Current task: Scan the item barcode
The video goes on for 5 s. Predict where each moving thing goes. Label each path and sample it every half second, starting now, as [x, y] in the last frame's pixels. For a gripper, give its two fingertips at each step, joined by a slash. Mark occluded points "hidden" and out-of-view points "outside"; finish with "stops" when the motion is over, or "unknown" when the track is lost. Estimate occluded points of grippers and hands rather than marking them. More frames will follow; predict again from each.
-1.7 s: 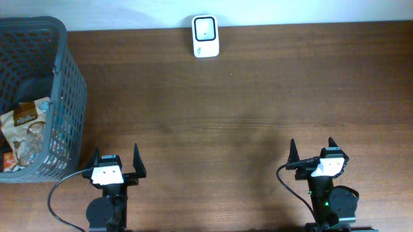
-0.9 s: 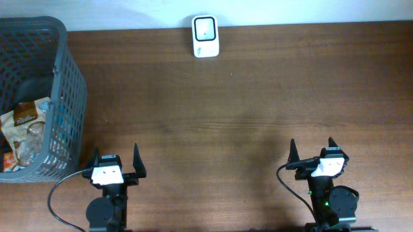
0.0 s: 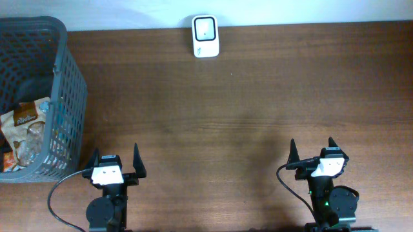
robot's left gripper: [98, 149]/[134, 145] [98, 149]/[134, 145] [98, 149]/[134, 145] [98, 149]/[134, 145] [98, 149]/[134, 145] [98, 149]/[134, 145] [98, 149]/[134, 145] [98, 149]/[134, 145] [98, 148]/[134, 144] [108, 138]/[152, 154] [101, 103]/[149, 126]

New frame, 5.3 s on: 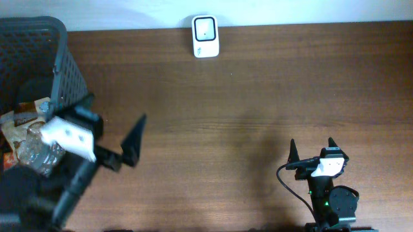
teal mouthwash bottle: [54, 116] hidden [54, 116] [54, 116] [54, 116] [54, 116] [54, 116] [54, 116] [54, 116] [54, 116] [36, 94]
robot's left gripper: [94, 92]/[142, 111] [74, 61]/[120, 61] outside outside [13, 106]/[39, 91] [25, 104]/[52, 92] [38, 117]/[64, 106] [45, 117]/[63, 110] [52, 122]/[67, 116] [54, 121]/[63, 118] [33, 99]/[43, 95]

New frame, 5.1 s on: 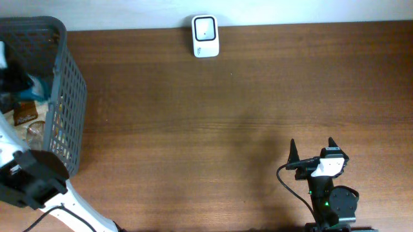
teal mouthwash bottle: [31, 89] [14, 19] [102, 11] [191, 50] [223, 84] [236, 96] [239, 100] stops
robot's left gripper: [19, 85]/[30, 81] outside/[0, 6] [106, 6]/[114, 3] [190, 43]/[202, 43] [216, 91]/[226, 91] [233, 97]/[243, 97] [233, 102]/[243, 102] [233, 100]/[243, 101] [231, 94]/[250, 96] [236, 72]/[257, 75] [134, 40]/[157, 35]

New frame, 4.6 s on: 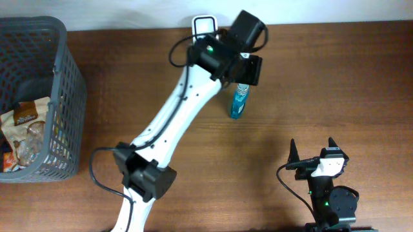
beige pouch with brown label: [27, 132] [27, 132] [27, 132] [27, 132] [27, 132] [27, 132] [27, 132] [28, 130] [18, 97] [60, 49] [116, 67]
robot's left gripper: [230, 68]/[253, 71] [114, 38]/[139, 31] outside/[20, 44] outside/[20, 96] [20, 141]/[51, 128] [30, 144]/[58, 133] [38, 143]/[53, 137] [42, 139]/[43, 139] [17, 98]/[17, 98] [48, 33]/[48, 33] [158, 68]/[159, 68]

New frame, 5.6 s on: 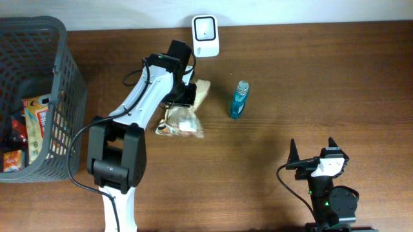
yellow snack bag: [46, 128] [46, 128] [46, 128] [46, 128] [46, 128] [46, 128] [46, 127] [45, 125] [45, 88] [44, 43] [104, 66]
robot's left gripper: [181, 104]/[190, 105] [173, 71]/[202, 72] [58, 37]/[101, 30] outside/[9, 73] [10, 124]/[43, 109] [37, 127]/[64, 118] [44, 127]/[70, 120] [49, 125]/[49, 125] [16, 57]/[16, 57] [50, 37]/[50, 37] [157, 66]/[157, 66]

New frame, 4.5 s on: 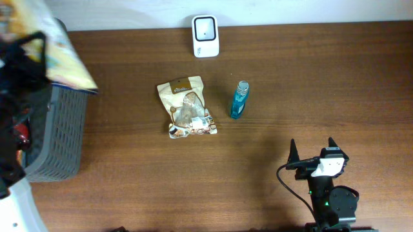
yellow snack bag: [44, 43] [104, 66] [165, 89] [191, 100] [192, 102] [192, 102] [205, 99] [214, 97] stops
robot's left gripper: [50, 37]/[50, 37] [157, 66]/[157, 66] [191, 92]/[191, 92] [189, 97]/[199, 94] [190, 89]/[196, 88] [165, 89]/[165, 89] [189, 100]/[189, 100] [199, 101]/[199, 101] [146, 63]/[176, 61] [4, 70]/[47, 49] outside

